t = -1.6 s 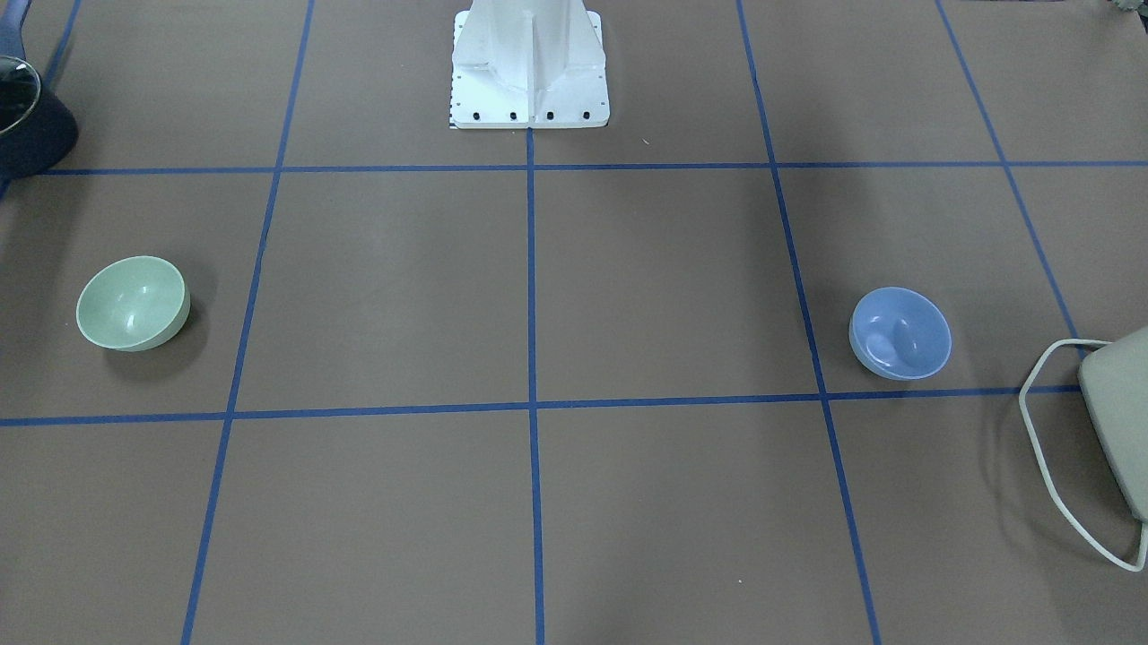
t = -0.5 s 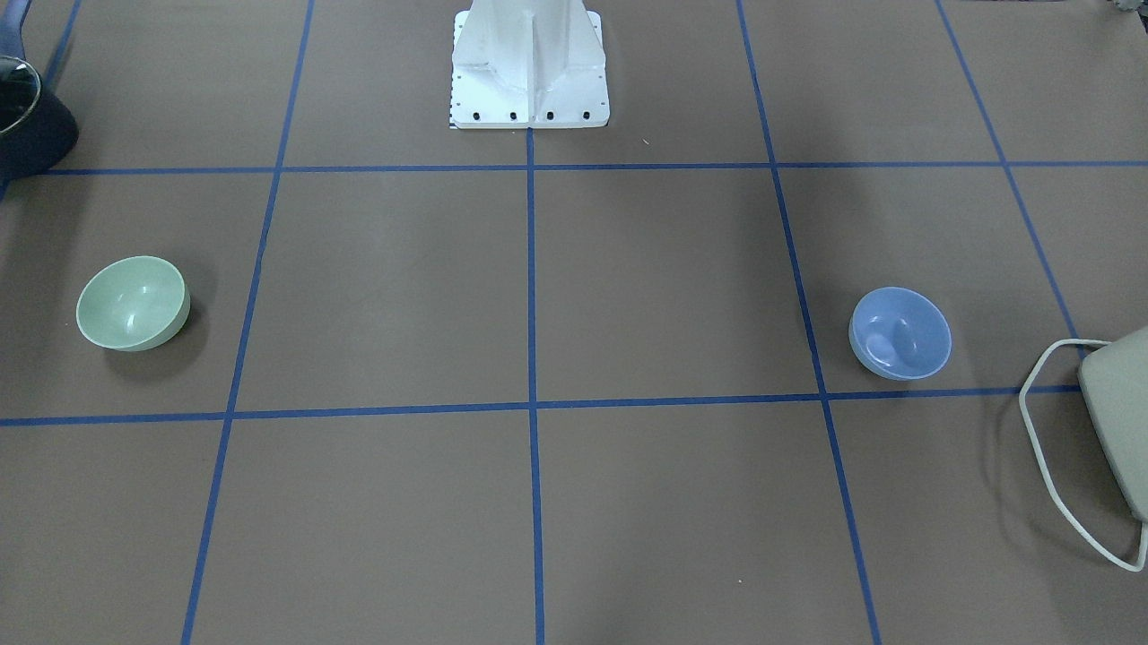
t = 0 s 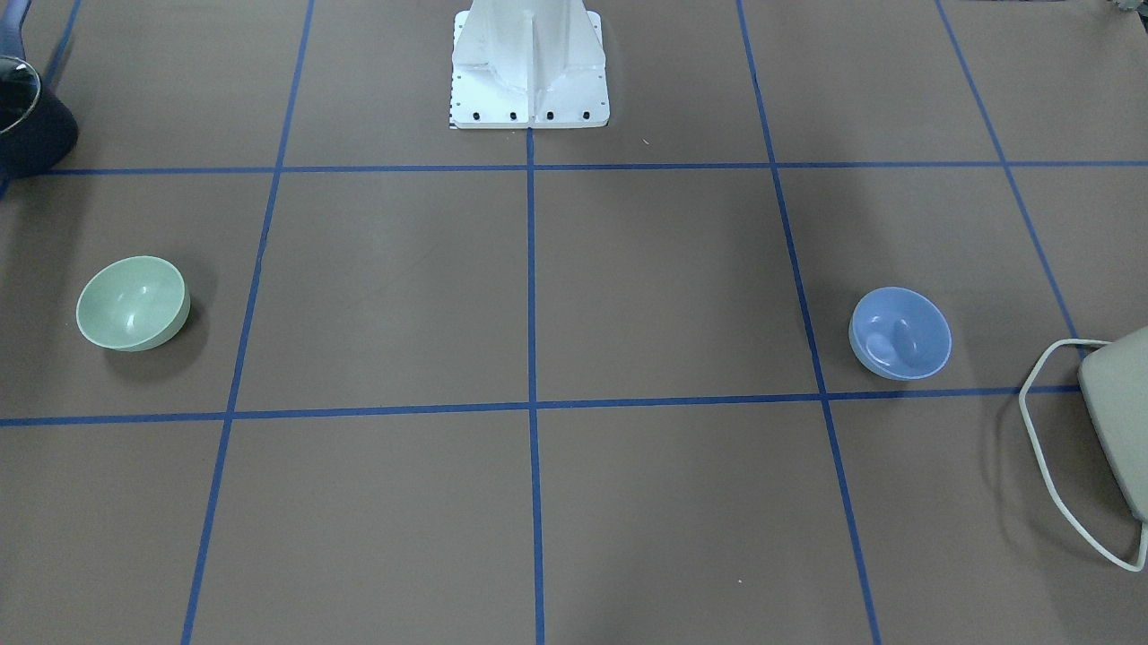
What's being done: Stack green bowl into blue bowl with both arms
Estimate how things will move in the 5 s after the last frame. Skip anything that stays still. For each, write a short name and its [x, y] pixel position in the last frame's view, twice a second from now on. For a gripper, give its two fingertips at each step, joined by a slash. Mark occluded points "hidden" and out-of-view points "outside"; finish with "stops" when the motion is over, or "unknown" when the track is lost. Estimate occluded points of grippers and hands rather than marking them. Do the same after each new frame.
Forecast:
blue bowl: [900, 333] [900, 333] [900, 333] [900, 333] [900, 333] [864, 329] [745, 314] [580, 289] [520, 279] stops
robot's left gripper: outside outside [1114, 301]/[1036, 272] [999, 342]/[931, 326] [955, 363]/[928, 355] [921, 354]/[918, 353] [780, 332]/[777, 331] [598, 297]/[595, 296] [559, 291]/[556, 291] [563, 293]/[560, 293] [585, 299]/[551, 293]

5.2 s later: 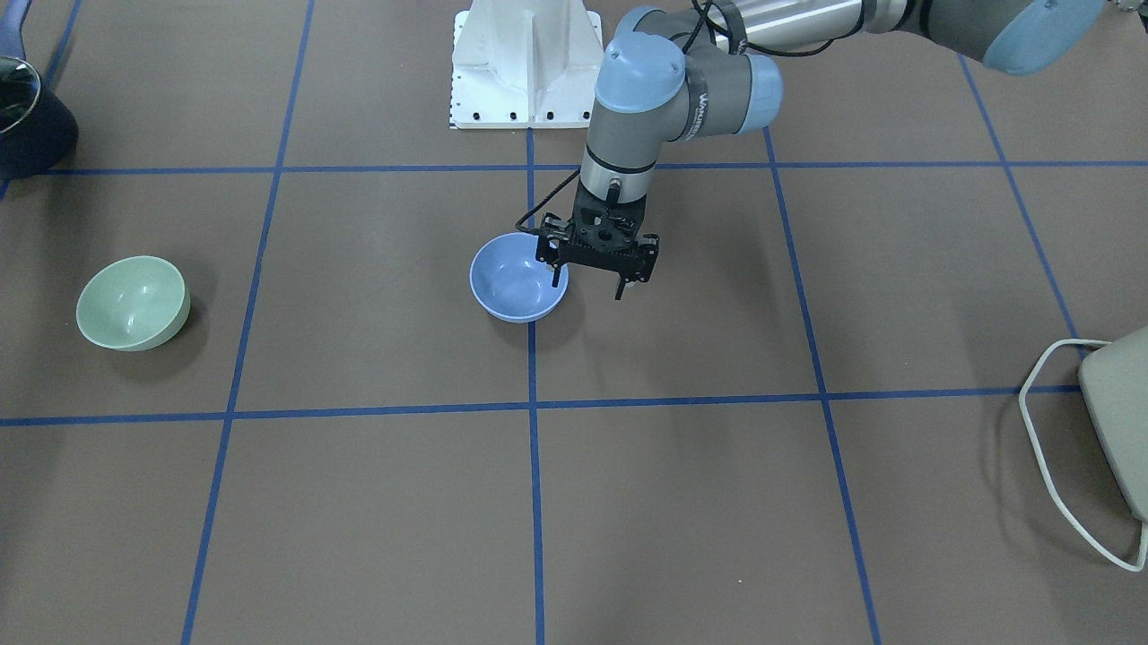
robot's left gripper: [610, 301]/[560, 290] [781, 308]/[709, 285] [1084, 308]/[1000, 280] outside outside stops
robot's right gripper: outside outside [41, 278]/outside [69, 277]/outside [99, 290]/[32, 298] [99, 295]/[70, 299] [98, 298]/[79, 300] [109, 298]/[77, 303] [107, 300]/[76, 305] [100, 303]/[77, 306] [94, 306]/[88, 307]

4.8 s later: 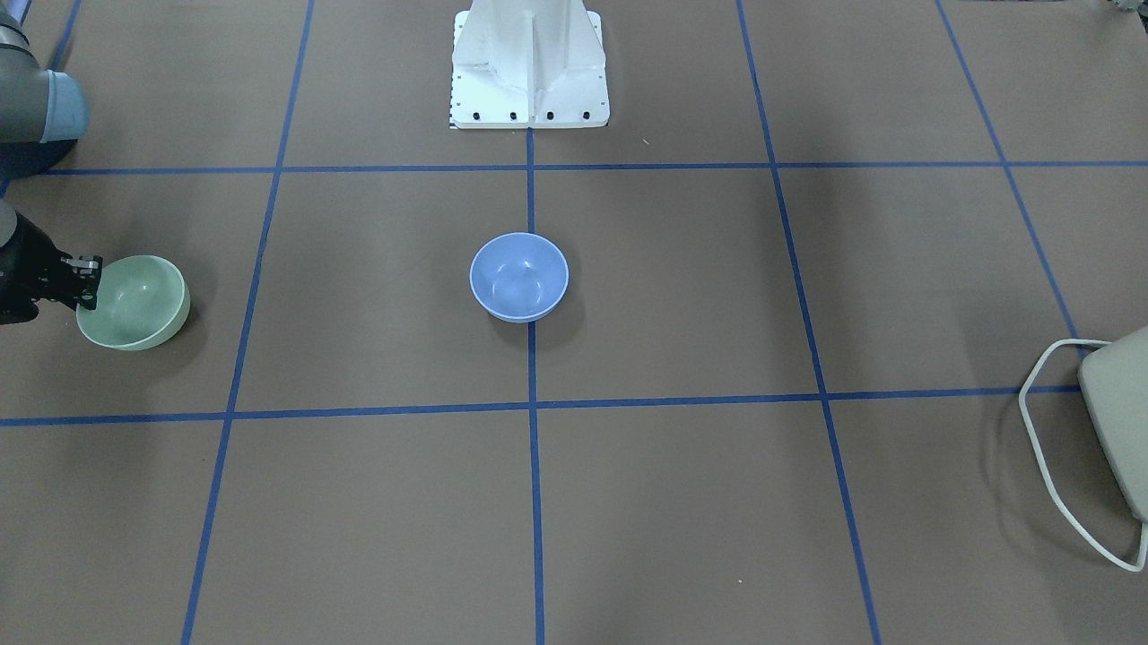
green bowl: [133, 303] [162, 313] [237, 310] [392, 285] [519, 265] stops
robot's right gripper: [96, 304]/[80, 306] [108, 313]/[104, 314] [216, 316]/[212, 316] [422, 271]/[419, 270] [475, 252]/[472, 252] [477, 251]/[474, 251] [483, 250]/[472, 247] [475, 278]/[422, 262] [294, 332]/[219, 316] outside outside

